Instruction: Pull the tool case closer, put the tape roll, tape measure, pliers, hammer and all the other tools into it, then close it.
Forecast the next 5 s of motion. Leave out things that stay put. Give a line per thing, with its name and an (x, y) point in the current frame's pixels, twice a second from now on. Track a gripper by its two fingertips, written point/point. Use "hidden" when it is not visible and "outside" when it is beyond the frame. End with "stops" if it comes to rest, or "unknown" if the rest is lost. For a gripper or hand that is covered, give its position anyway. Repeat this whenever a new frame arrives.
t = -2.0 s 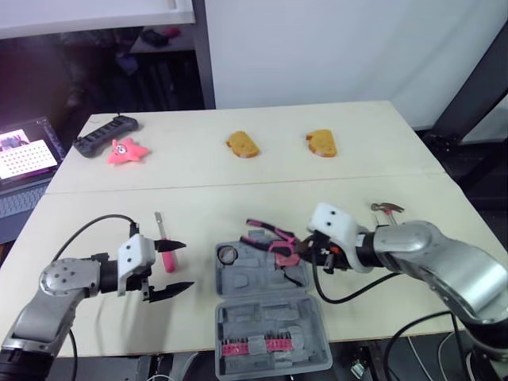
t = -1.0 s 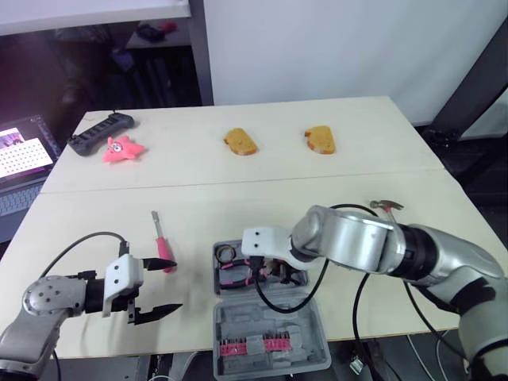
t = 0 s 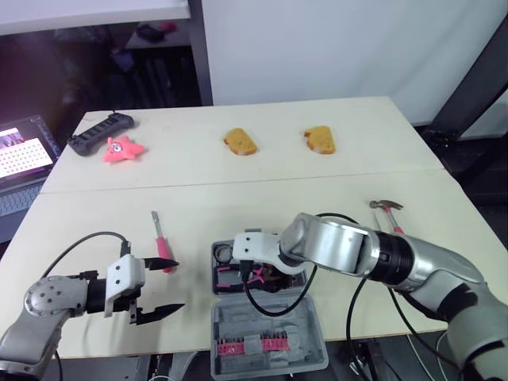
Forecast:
left gripper: (179, 264)/(186, 304) (179, 260)/(186, 301) (179, 260)/(186, 300) (179, 258)/(186, 298) (179, 257)/(187, 296) (179, 256)/(186, 295) (179, 254)/(186, 293) (179, 257)/(186, 295) (179, 259)/(185, 299) (184, 265)/(189, 306) (198, 283)/(199, 302)
right gripper: (264, 272)/(264, 283) (248, 266)/(248, 275) (244, 259)/(244, 264) (246, 261)/(246, 264) (254, 269)/(254, 273) (256, 275)/(256, 279) (246, 279)/(246, 283) (248, 281)/(248, 285) (255, 282)/(255, 286) (258, 283)/(258, 287) (288, 288)/(288, 291)

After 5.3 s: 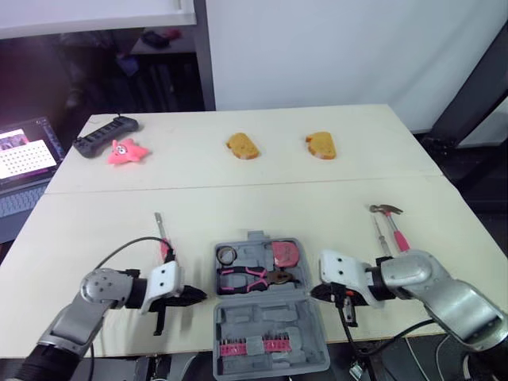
pink and black pliers: (253, 279) (256, 274) (260, 252) (262, 236) (261, 235) (258, 238) (256, 241) (254, 244) (252, 246) stops
grey tool case: (268, 306) (268, 300) (269, 275) (269, 257) (268, 256) (266, 258) (265, 262) (263, 265) (261, 267) stops
black tape roll: (227, 256) (231, 249) (235, 231) (239, 215) (237, 215) (234, 217) (231, 221) (229, 224) (228, 225) stops
pink tape measure: (285, 253) (289, 251) (290, 232) (292, 219) (290, 219) (287, 220) (285, 223) (283, 225) (282, 226) stops
left gripper: (206, 294)/(206, 298) (220, 290)/(219, 293) (229, 268)/(227, 270) (232, 248)/(231, 250) (231, 247)/(229, 250) (228, 251)/(227, 253) (226, 255)/(225, 257) (224, 258)/(223, 261) (222, 260)/(220, 262) (220, 262)/(219, 264) (216, 266)/(214, 268)
right gripper: (311, 291)/(311, 294) (308, 288)/(308, 292) (308, 265)/(308, 268) (305, 249)/(305, 252) (303, 248)/(303, 252) (301, 250)/(301, 254) (300, 253)/(300, 256) (298, 255)/(298, 259) (297, 257)/(297, 260) (295, 257)/(295, 260) (300, 258)/(300, 261)

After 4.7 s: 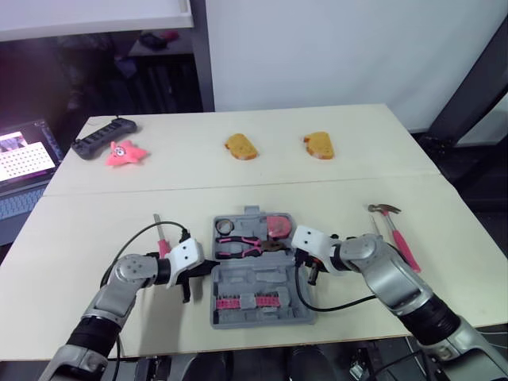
clear tester screwdriver: (382, 241) (383, 241) (383, 241) (384, 241) (387, 242) (385, 242) (373, 238) (349, 245) (332, 267) (333, 275) (338, 278)
left gripper: (220, 263)/(218, 265) (213, 268)/(212, 270) (128, 268)/(141, 285) (107, 266)/(125, 294) (179, 259)/(189, 295) (203, 254)/(212, 294) (212, 249)/(221, 291) (209, 247)/(217, 288) (206, 247)/(213, 287) (206, 251)/(212, 294) (207, 257)/(212, 303)
right gripper: (294, 257)/(294, 260) (304, 259)/(304, 262) (380, 256)/(367, 276) (416, 250)/(394, 275) (391, 239)/(368, 251) (382, 242)/(362, 247) (373, 245)/(364, 247) (352, 266)/(347, 268) (335, 286)/(329, 293) (336, 279)/(327, 290) (341, 266)/(328, 279)

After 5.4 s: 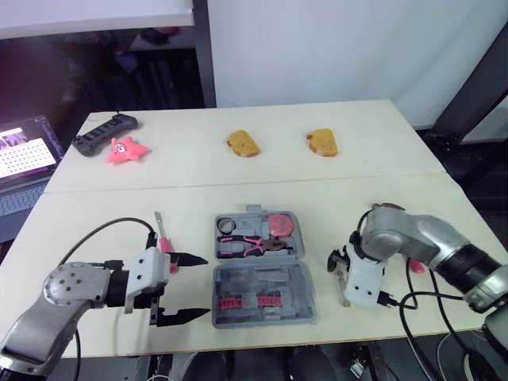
clear tester screwdriver: (341, 281) (343, 279) (342, 278) (332, 277) (332, 269) (328, 264) (327, 264) (327, 264) (298, 249) (278, 252) (262, 261)
left gripper: (208, 262)/(211, 310) (208, 254)/(213, 300) (208, 248)/(214, 293) (204, 249)/(211, 294) (203, 253)/(208, 298) (202, 253)/(207, 297) (202, 250)/(208, 293) (202, 250)/(208, 293) (199, 240)/(205, 280) (196, 243)/(203, 283) (194, 250)/(200, 291)
right gripper: (345, 256)/(329, 270) (348, 264)/(343, 273) (347, 271)/(349, 276) (333, 276)/(330, 280) (331, 267)/(327, 271) (340, 268)/(322, 275) (336, 262)/(318, 269) (329, 262)/(322, 265) (285, 244)/(282, 248) (266, 247)/(264, 252) (255, 256)/(255, 262)

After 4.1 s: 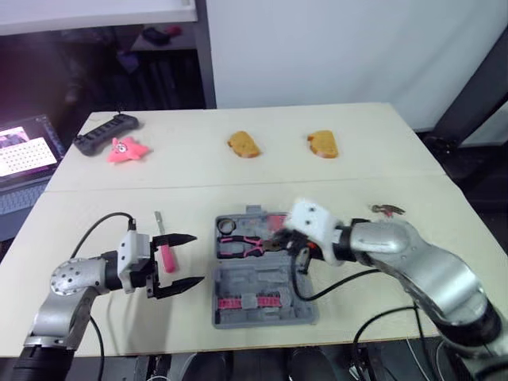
clear tester screwdriver: (291, 245) (275, 254) (259, 263) (246, 270) stops
left gripper: (198, 237)/(205, 277) (196, 244)/(202, 285) (194, 251)/(200, 292) (192, 257)/(198, 299) (192, 257)/(198, 299) (192, 258)/(198, 300) (173, 255)/(182, 294) (150, 251)/(162, 286) (143, 250)/(157, 284) (162, 253)/(174, 289) (186, 254)/(196, 294)
right gripper: (274, 240)/(271, 244) (264, 249)/(262, 254) (253, 258)/(253, 264) (245, 265)/(245, 271) (246, 264)/(246, 269) (247, 263)/(247, 268) (285, 256)/(284, 260) (333, 248)/(331, 251) (372, 243)/(365, 247) (398, 242)/(380, 248) (418, 242)/(391, 249)

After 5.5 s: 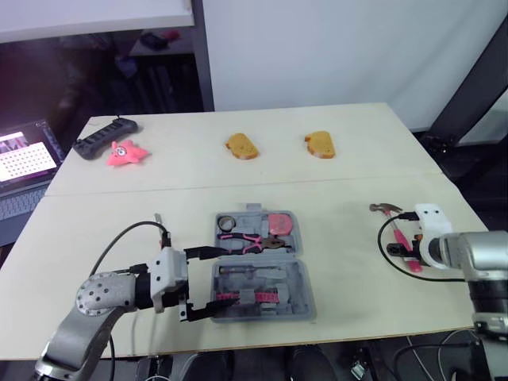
pink-handled hammer: (398, 236) (396, 235) (394, 236) (363, 263) (346, 279) (347, 277) (349, 275) (349, 275) (348, 271) (346, 265) (343, 258)
left gripper: (230, 251)/(239, 298) (231, 248)/(241, 294) (231, 248)/(241, 294) (229, 247)/(238, 294) (224, 247)/(232, 293) (215, 247)/(224, 292) (207, 247)/(216, 291) (203, 248)/(213, 291) (205, 249)/(216, 293) (205, 247)/(217, 289) (203, 243)/(215, 283)
right gripper: (415, 244)/(387, 249) (401, 221)/(374, 225) (389, 216)/(379, 218) (357, 243)/(347, 246) (340, 256)/(328, 260) (345, 248)/(327, 254) (351, 240)/(327, 248) (354, 249)/(328, 254) (352, 255)/(338, 257) (349, 255)/(343, 257) (348, 256)/(342, 259)

